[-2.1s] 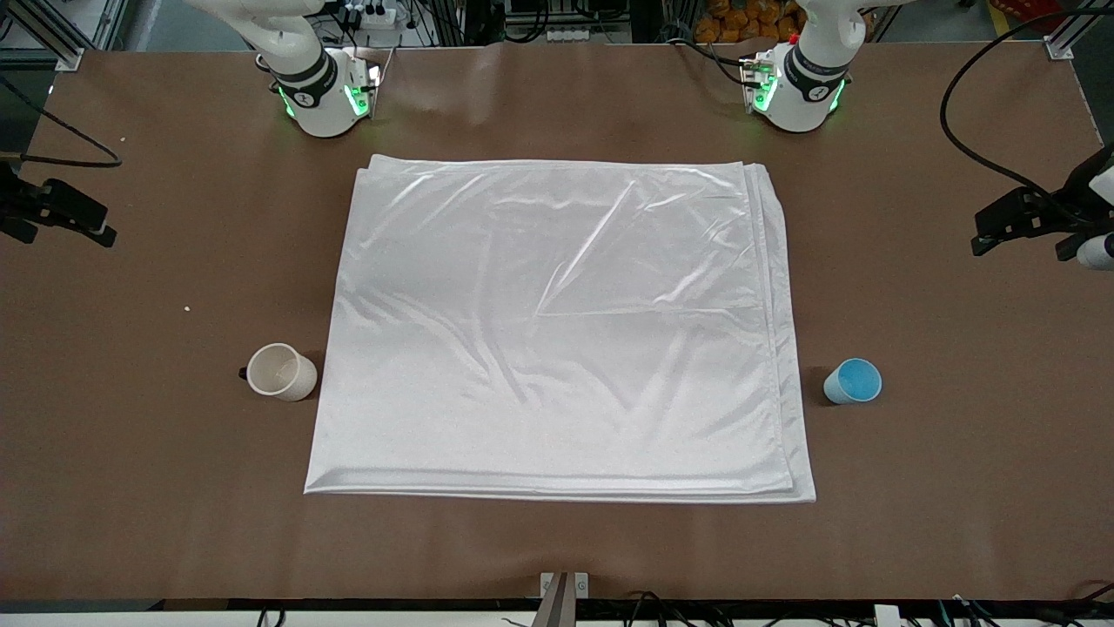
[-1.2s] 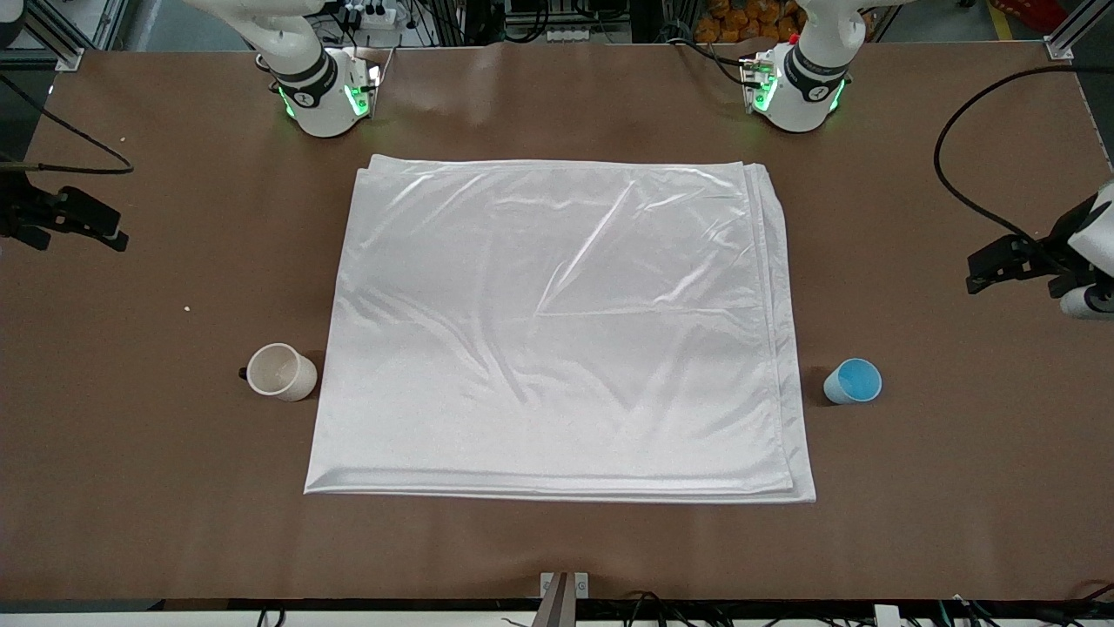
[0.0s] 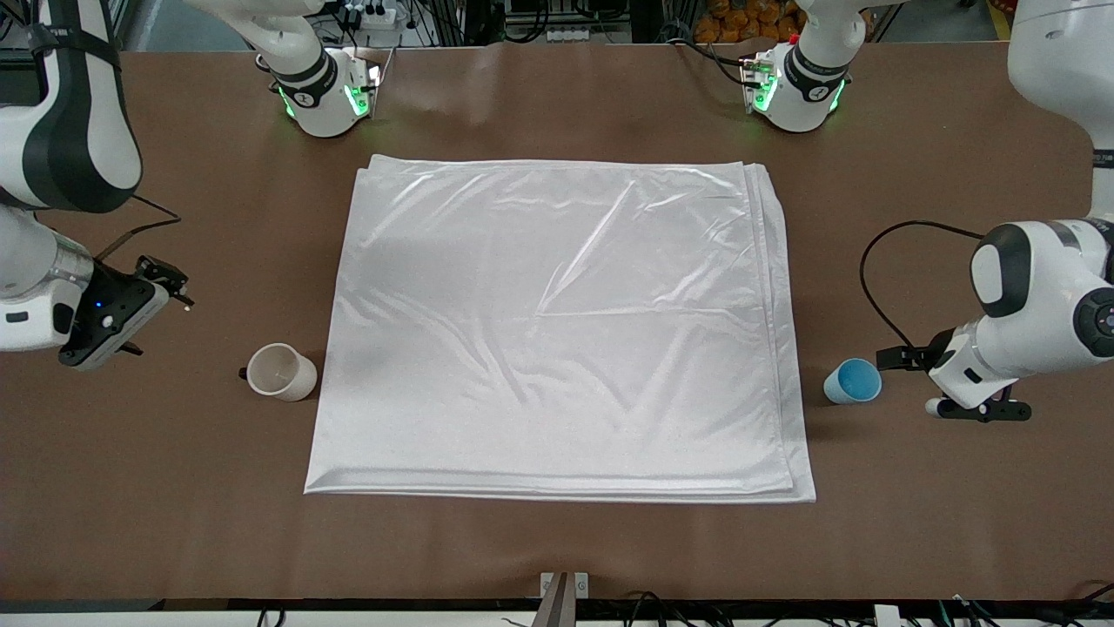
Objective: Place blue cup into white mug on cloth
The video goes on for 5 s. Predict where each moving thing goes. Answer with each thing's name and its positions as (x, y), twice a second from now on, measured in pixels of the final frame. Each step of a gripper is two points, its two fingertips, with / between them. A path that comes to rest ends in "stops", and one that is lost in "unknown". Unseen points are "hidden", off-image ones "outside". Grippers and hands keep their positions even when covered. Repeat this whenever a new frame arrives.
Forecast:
white mug: (280, 371) (280, 371) (280, 371) (280, 371) (280, 371) (280, 371) (281, 371) (281, 371) (273, 375) (278, 368) (316, 358)
blue cup: (853, 381) (853, 381) (853, 381) (849, 376) (839, 376) (842, 374) (854, 368) (865, 361) (865, 361) (871, 351) (863, 324)
robot's left gripper: (881, 366)/(933, 367) (862, 378)/(911, 379) (851, 377)/(896, 378) (860, 378)/(871, 378) (854, 380)/(856, 380) (856, 376)/(858, 376) (875, 365)/(878, 365) (884, 363)/(886, 363) (883, 363)/(886, 363) (890, 364)/(893, 364) (888, 324)/(891, 324)
robot's right gripper: (140, 348)/(187, 303) (171, 381)/(199, 330) (202, 397)/(217, 346) (223, 392)/(234, 344) (230, 391)/(241, 345) (233, 392)/(242, 346) (240, 391)/(247, 346) (253, 379)/(255, 360) (248, 378)/(249, 373) (255, 374)/(255, 370) (279, 367)/(280, 362)

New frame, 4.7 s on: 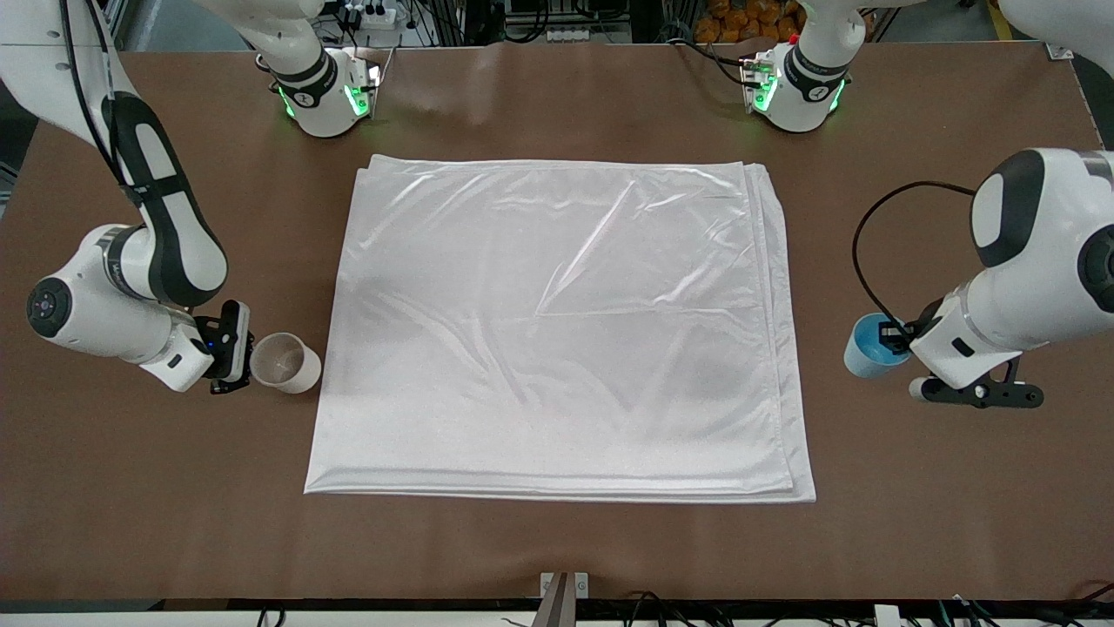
white mug: (284, 362) (339, 355) (425, 340) (501, 326) (525, 320) stops
blue cup: (875, 345) (855, 308) (817, 296) (787, 287) (777, 288) (757, 283) (739, 279) (709, 272) (680, 265) (616, 273) (547, 277)
robot's left gripper: (896, 349)/(899, 349) (877, 313)/(880, 314) (843, 299)/(846, 299) (804, 290)/(807, 290) (797, 292)/(800, 292) (769, 285)/(771, 285) (770, 287)/(773, 287) (758, 285)/(761, 286) (707, 266)/(710, 266) (633, 268)/(636, 267) (562, 272)/(565, 272)
robot's right gripper: (260, 368)/(260, 363) (319, 364)/(319, 359) (415, 344)/(415, 339) (475, 336)/(475, 331) (499, 327)/(499, 322) (501, 325)/(501, 321) (500, 334)/(501, 314) (496, 347)/(498, 303) (462, 356)/(467, 309) (369, 380)/(380, 327) (272, 387)/(291, 330)

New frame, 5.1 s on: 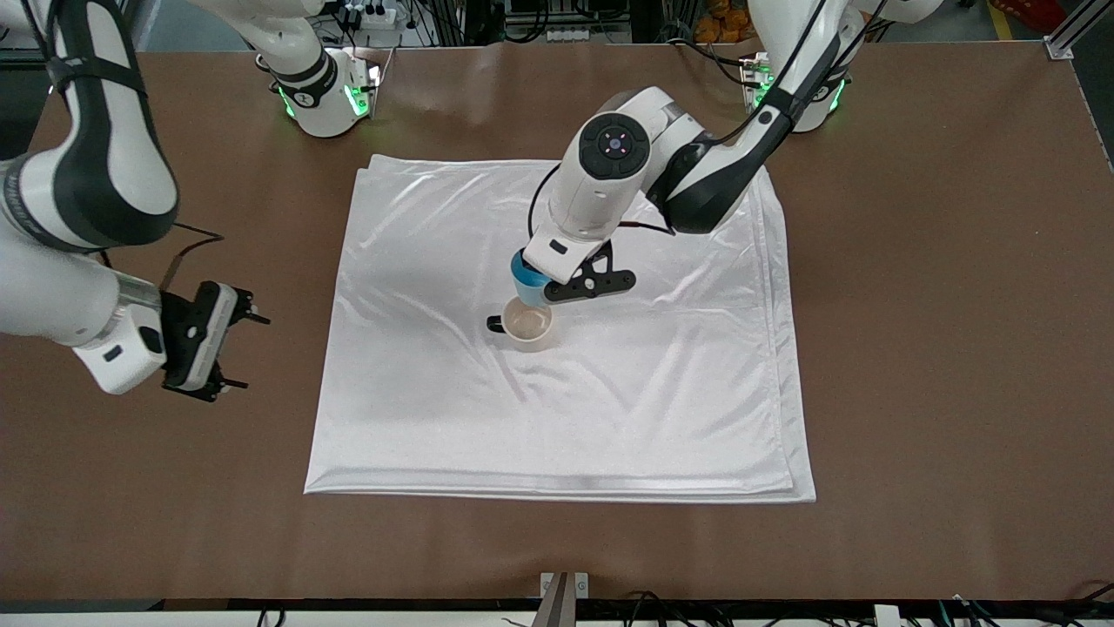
blue cup: (533, 277) (526, 291) (527, 302) (528, 313) stops
robot's left gripper: (552, 273)/(554, 272) (545, 284)/(548, 284) (540, 298)/(543, 297) (542, 300)/(545, 300) (528, 306)/(564, 301) (540, 302)/(592, 293) (652, 327)/(712, 311) (783, 337)/(852, 330) (836, 313)/(907, 308) (888, 289)/(958, 283) (907, 268)/(975, 261)
robot's right gripper: (243, 382)/(264, 323) (146, 365)/(175, 304) (95, 360)/(139, 301) (66, 316)/(128, 274) (49, 268)/(124, 248) (76, 244)/(151, 234) (83, 230)/(157, 223) (77, 219)/(150, 215) (75, 221)/(148, 217) (66, 227)/(139, 225) (63, 230)/(136, 229)

